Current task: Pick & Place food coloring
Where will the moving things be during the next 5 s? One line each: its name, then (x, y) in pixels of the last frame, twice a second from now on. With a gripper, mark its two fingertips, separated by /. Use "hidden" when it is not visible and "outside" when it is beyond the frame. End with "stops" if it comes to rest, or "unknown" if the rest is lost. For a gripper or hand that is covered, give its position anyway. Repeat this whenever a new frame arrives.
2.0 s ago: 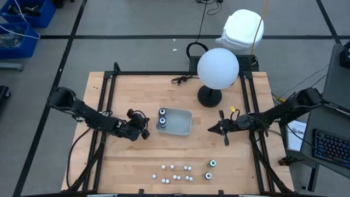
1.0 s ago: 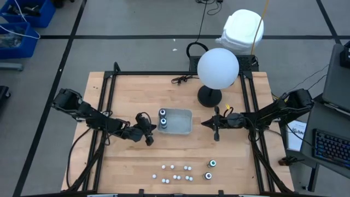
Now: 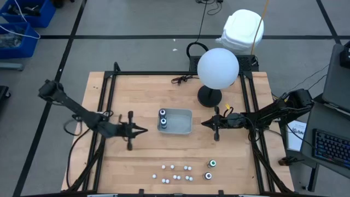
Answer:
robot's left gripper: (148, 131)/(148, 131) (138, 128)/(138, 128) (140, 121)/(140, 121) stops
robot's right gripper: (201, 123)/(201, 123) (200, 122)/(200, 122) (200, 122)/(200, 122) (200, 122)/(200, 122) (200, 122)/(200, 122) (194, 125)/(194, 125) (210, 144)/(210, 144) (217, 161)/(214, 156) (216, 172)/(211, 162) (217, 167)/(212, 157) (214, 169)/(210, 160)

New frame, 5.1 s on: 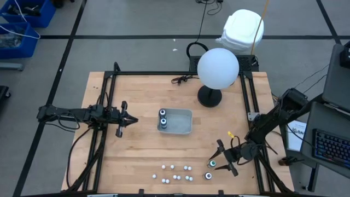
green food coloring bottle: (212, 164) (212, 164) (210, 154) (208, 144) (197, 131) (179, 122) (173, 119) (172, 117) (171, 115) stops
robot's right gripper: (213, 170)/(209, 161) (212, 170)/(209, 163) (210, 166)/(208, 161) (208, 147)/(207, 142) (196, 133)/(195, 128) (176, 121)/(176, 117) (169, 119)/(170, 115) (167, 116)/(168, 112) (166, 113)/(167, 110) stops

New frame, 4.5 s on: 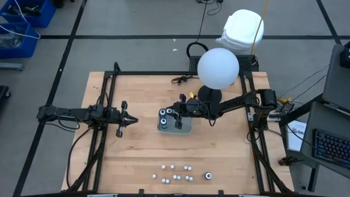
robot's right gripper: (166, 112)/(166, 108) (167, 111)/(168, 108) (165, 113)/(166, 109) (164, 113)/(166, 107) (166, 110)/(168, 103) (181, 112)/(181, 109) (203, 113)/(202, 113) (208, 117)/(208, 117) (209, 118)/(209, 118) (211, 136)/(210, 134) (212, 165)/(207, 156)

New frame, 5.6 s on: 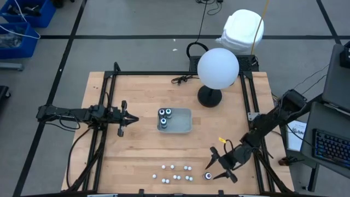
purple food coloring bottle: (207, 176) (207, 176) (207, 176) (207, 171) (208, 148) (214, 133) (215, 129) (215, 128) (205, 128) (187, 124) (177, 121)
robot's right gripper: (212, 180)/(206, 170) (208, 182)/(202, 173) (207, 181)/(203, 174) (207, 178)/(205, 174) (208, 150)/(206, 146) (216, 133)/(215, 129) (217, 128)/(216, 124) (217, 127)/(216, 123) (208, 129)/(208, 124) (183, 124)/(183, 120) (174, 120)/(175, 116)

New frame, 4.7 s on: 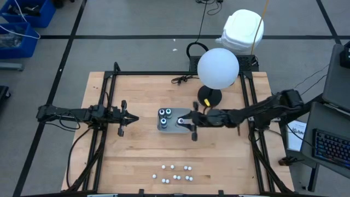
purple food coloring bottle: (180, 122) (176, 121) (171, 122) stops
robot's right gripper: (177, 122)/(178, 118) (173, 120)/(173, 116) (167, 122)/(168, 118) (167, 120)/(168, 116) (166, 120)/(167, 116) (166, 120)/(168, 116) (166, 121)/(167, 116) (165, 122)/(166, 115) (172, 118)/(172, 110) (191, 109)/(191, 109) (210, 106)/(210, 106)

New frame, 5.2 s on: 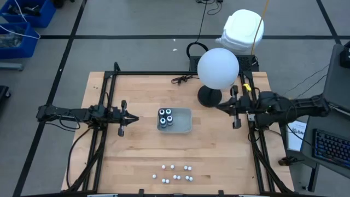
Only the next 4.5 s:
robot's left gripper: (140, 118)/(139, 119) (140, 118)/(139, 119) (140, 118)/(139, 120) (140, 119)/(140, 120) (140, 117)/(140, 119) (139, 117)/(138, 119) (150, 128)/(149, 130) (162, 153)/(162, 155) (164, 172)/(164, 174) (161, 181)/(161, 183)
robot's right gripper: (216, 106)/(216, 106) (221, 109)/(221, 109) (221, 112)/(221, 112) (220, 113)/(220, 113) (220, 114)/(220, 114) (221, 113)/(221, 113) (222, 112)/(222, 112) (221, 112)/(221, 112) (220, 114)/(220, 114) (219, 114)/(219, 114)

